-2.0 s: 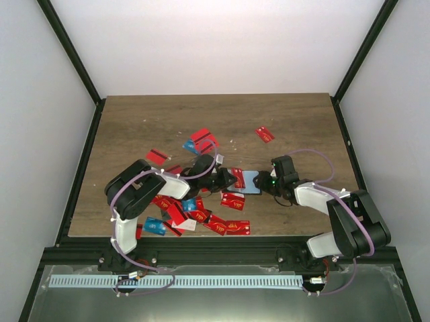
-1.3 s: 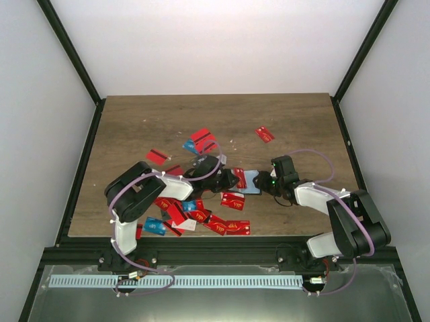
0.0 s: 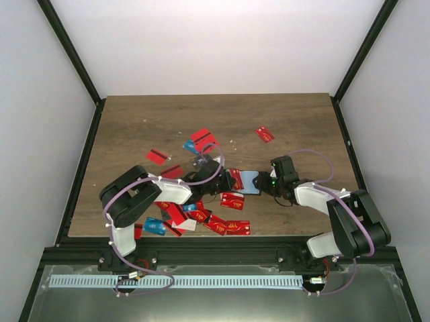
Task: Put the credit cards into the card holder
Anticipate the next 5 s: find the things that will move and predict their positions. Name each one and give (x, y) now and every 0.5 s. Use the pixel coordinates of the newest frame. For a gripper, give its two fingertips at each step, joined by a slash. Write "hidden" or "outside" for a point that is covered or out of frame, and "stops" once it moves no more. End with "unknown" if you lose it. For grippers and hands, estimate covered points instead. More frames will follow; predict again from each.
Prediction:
red VIP card: (236, 179) (239, 178) (241, 179) (241, 181) (239, 182) (241, 183) (246, 183) stops
robot's left gripper: (235, 181)/(235, 181) (237, 180)/(237, 180) (241, 179)/(241, 179) (240, 183)/(240, 183) (237, 184)/(237, 184) (240, 184)/(240, 184) (245, 184)/(245, 184) (241, 185)/(246, 184) (235, 183)/(245, 183) (233, 181)/(241, 182) (237, 180)/(242, 180)

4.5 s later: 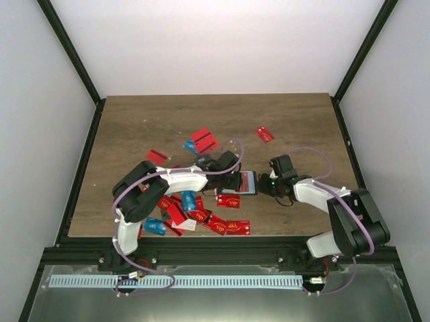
robot's left gripper: (233, 181)/(241, 182) (237, 180)/(242, 180) (238, 180)/(244, 180) (240, 181)/(249, 179) (239, 182)/(248, 183) (238, 183)/(238, 183) (238, 188)/(238, 188) stops
robot's right gripper: (258, 185)/(262, 187) (255, 183)/(258, 184) (255, 183)/(258, 184) (257, 183)/(259, 184) (256, 180)/(262, 182) (251, 183)/(256, 185) (250, 187)/(256, 189) (252, 187)/(258, 189) (250, 187)/(256, 189) (249, 186)/(255, 188) (245, 182)/(251, 183)

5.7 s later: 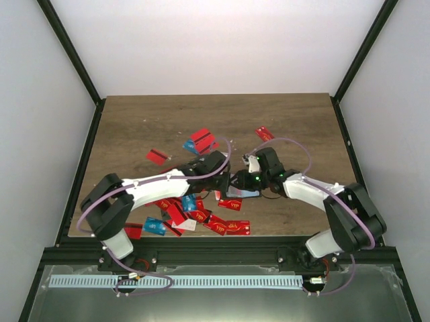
red VIP card: (238, 227) (238, 227) (238, 227) (237, 229) (235, 231) (236, 231) (236, 231) (238, 227) (240, 215) (242, 186) (240, 173)
robot's left gripper: (226, 181)/(227, 181) (212, 209)/(215, 210) (221, 236)/(225, 238) (220, 233)/(225, 235) (223, 226)/(227, 227) (225, 225)/(229, 226) (227, 226)/(230, 227) (227, 228)/(230, 229) (224, 210)/(232, 212) (223, 194)/(230, 194) (232, 184)/(237, 184)
robot's right gripper: (228, 182)/(234, 183) (232, 186)/(238, 187) (244, 216)/(251, 217) (237, 224)/(243, 224) (243, 227)/(253, 228) (245, 239)/(255, 241) (239, 238)/(246, 241) (238, 237)/(238, 237) (241, 223)/(241, 224) (241, 196)/(241, 196) (240, 185)/(240, 185)

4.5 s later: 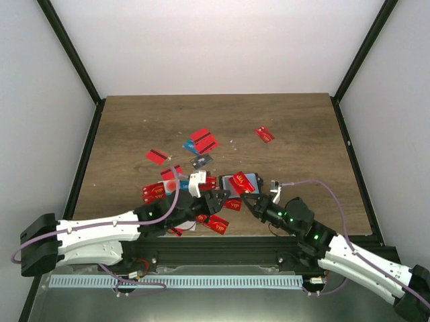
red VIP card: (242, 184) (240, 172) (237, 171) (235, 171) (231, 171) (230, 173) (235, 183) (234, 186) (235, 189) stops
robot's left gripper: (223, 193)/(230, 193) (233, 184)/(237, 184) (236, 180)/(237, 180) (237, 179)/(237, 179) (225, 173)/(225, 173) (229, 180)/(229, 180) (233, 187)/(233, 187) (233, 190)/(233, 190) (230, 193)/(230, 193) stops
robot's right gripper: (241, 195)/(241, 195) (240, 185)/(240, 185) (236, 185)/(236, 185) (236, 185)/(236, 186) (243, 175)/(247, 181) (247, 160)/(263, 167) (251, 172)/(268, 179) (252, 177)/(269, 185) stops

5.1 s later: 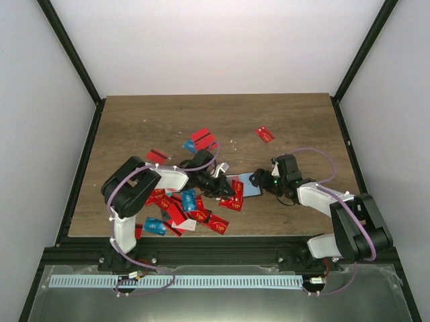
robot's left gripper: (234, 194)/(234, 194) (235, 192)/(235, 192) (237, 189)/(237, 189) (235, 190)/(235, 190) (231, 191)/(231, 191) (231, 191)/(231, 191) (232, 189)/(232, 189) (230, 189)/(230, 189) (232, 187)/(232, 187) stops

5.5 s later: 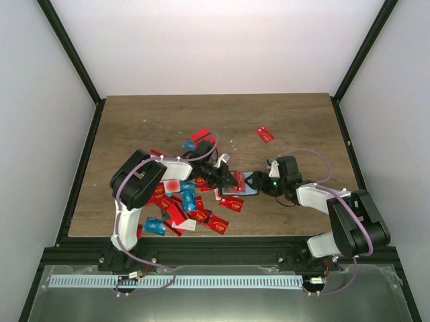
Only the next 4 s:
red VIP card: (238, 182) (240, 182) (242, 182) (245, 183) stops
robot's left gripper: (237, 184)/(237, 184) (241, 185)/(241, 185) (244, 185)/(244, 185) (246, 187)/(247, 186) (240, 191)/(247, 188) (233, 188)/(240, 188) (238, 182)/(238, 182) (238, 186)/(238, 186) (239, 187)/(239, 187)

